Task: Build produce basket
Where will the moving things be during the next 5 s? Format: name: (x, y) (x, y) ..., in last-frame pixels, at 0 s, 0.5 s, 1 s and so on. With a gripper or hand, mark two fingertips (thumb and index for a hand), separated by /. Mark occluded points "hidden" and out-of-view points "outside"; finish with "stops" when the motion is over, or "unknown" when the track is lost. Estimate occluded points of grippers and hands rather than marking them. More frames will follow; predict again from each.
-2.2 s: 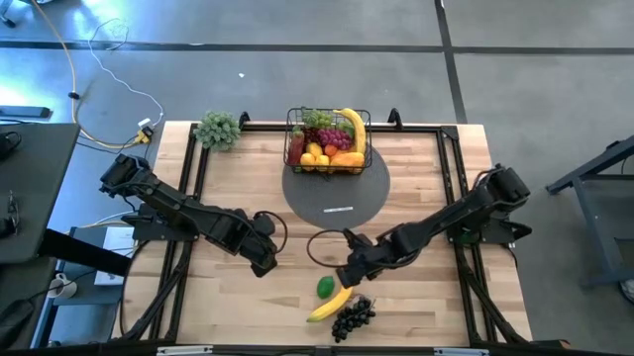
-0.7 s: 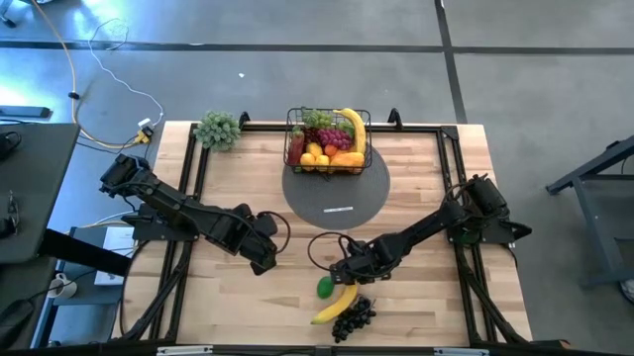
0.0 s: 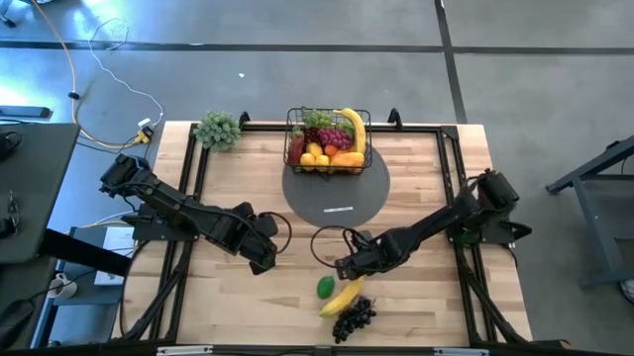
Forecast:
yellow banana: (348, 294) (348, 255) (351, 192) (357, 152) (363, 131) stops
robot's left gripper: (262, 231)/(267, 246) (266, 217)/(271, 231) (266, 191)/(275, 204) (266, 179)/(276, 190) (268, 177)/(278, 187) (267, 177)/(278, 187) (267, 177)/(278, 187) (267, 177)/(278, 188) (266, 181)/(276, 191) (257, 184)/(266, 196) (245, 212)/(250, 227)
robot's right gripper: (352, 270)/(357, 268) (353, 240)/(358, 238) (357, 166)/(362, 163) (367, 115)/(372, 112) (364, 108)/(368, 104) (355, 116)/(358, 111) (353, 121)/(360, 111) (354, 113)/(364, 104) (360, 107)/(371, 99) (358, 146)/(368, 137) (356, 199)/(366, 189)

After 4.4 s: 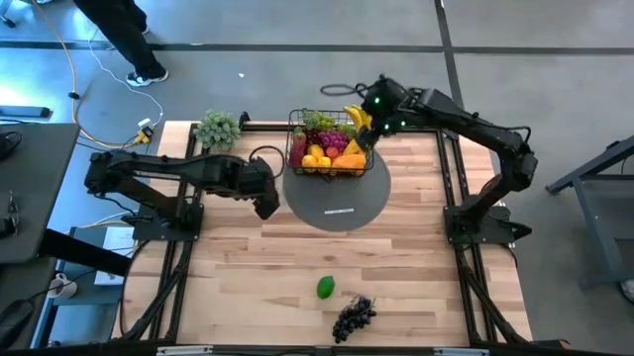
robot's left gripper: (259, 182)/(269, 194) (247, 205)/(253, 220) (238, 231)/(241, 247) (232, 241)/(236, 256) (233, 241)/(236, 256) (233, 241)/(237, 256) (233, 240)/(237, 255) (234, 239)/(238, 254) (234, 239)/(237, 254) (235, 239)/(236, 255) (237, 235)/(239, 251)
robot's right gripper: (360, 136)/(370, 127) (356, 188)/(367, 178) (363, 243)/(371, 231) (361, 289)/(364, 272) (360, 327)/(354, 310) (359, 325)/(352, 310) (361, 323)/(356, 310) (364, 321)/(364, 320) (364, 317)/(364, 317) (342, 282)/(342, 282) (321, 223)/(321, 223)

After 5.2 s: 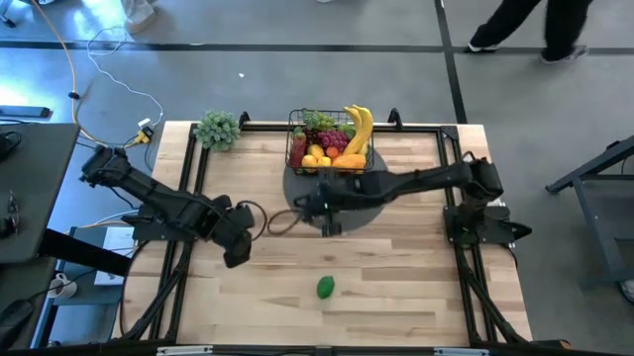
human hand: outside outside (356, 350)/(352, 339) (357, 347)/(353, 333) (361, 350)/(358, 336) (366, 353)/(368, 344) outside outside outside outside outside
robot's left gripper: (240, 228)/(244, 243) (245, 215)/(253, 228) (246, 209)/(258, 218) (264, 207)/(275, 215) (265, 207)/(276, 215) (264, 216)/(273, 225) (257, 228)/(263, 241) (242, 238)/(245, 253) (243, 249)/(245, 264) (250, 246)/(253, 261) (283, 256)/(290, 267)
robot's right gripper: (314, 202)/(314, 202) (313, 141)/(313, 141) (321, 128)/(321, 128) (323, 131)/(322, 126) (325, 131)/(325, 120) (329, 134)/(331, 123) (334, 176)/(338, 167) (333, 221)/(335, 209) (334, 241)/(339, 229) (348, 240)/(356, 229) (349, 223)/(355, 212)

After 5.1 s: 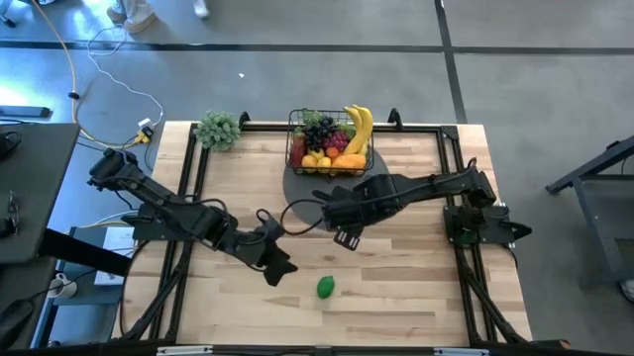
robot's left gripper: (289, 259)/(296, 269) (308, 266)/(314, 278) (308, 248)/(317, 260) (315, 270)/(322, 283) (320, 278)/(327, 290) (321, 280)/(329, 292) (321, 278)/(328, 290) (320, 277)/(326, 288) (323, 279)/(326, 285) (324, 281)/(325, 281) (315, 273)/(315, 273)
robot's right gripper: (349, 220)/(355, 208) (347, 205)/(354, 194) (347, 204)/(353, 193) (347, 204)/(354, 193) (347, 204)/(354, 193) (346, 204)/(353, 193) (346, 204)/(353, 193) (346, 204)/(353, 193) (346, 204)/(353, 193) (346, 204)/(353, 193) (348, 213)/(355, 203)

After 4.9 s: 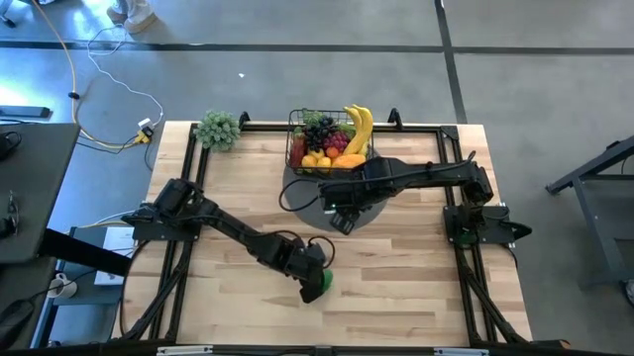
green lime: (324, 280) (326, 279) (326, 282) hidden hidden hidden hidden hidden hidden hidden (307, 152)
robot's left gripper: (317, 275)/(317, 275) (305, 266)/(305, 266) (276, 238)/(276, 238) (262, 212)/(262, 212) (258, 204)/(258, 204) (255, 203)/(257, 206) (242, 201)/(247, 209) (234, 199)/(237, 206) (230, 191)/(232, 196) (239, 193)/(240, 196) (247, 199)/(247, 201)
robot's right gripper: (347, 209)/(354, 198) (353, 239)/(358, 227) (356, 259)/(359, 244) (341, 277)/(336, 257) (329, 287)/(322, 269) (327, 286)/(323, 268) (325, 283)/(323, 266) (322, 277)/(323, 269) (314, 261)/(316, 253) (305, 197)/(308, 190) (309, 152)/(312, 145)

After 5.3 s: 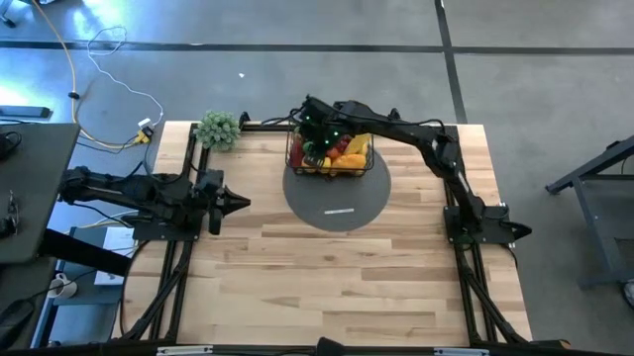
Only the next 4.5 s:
robot's left gripper: (251, 202)/(251, 203) (253, 205)/(253, 205) (249, 204)/(249, 204) (249, 205)/(249, 205) (252, 216)/(252, 216) stops
robot's right gripper: (311, 154)/(314, 148) (313, 157)/(319, 146) (312, 151)/(318, 138) (308, 150)/(314, 136) (314, 172)/(319, 155) (349, 162)/(354, 141) (387, 166)/(393, 148) (397, 188)/(401, 174) (404, 192)/(408, 179) (399, 196)/(402, 184)

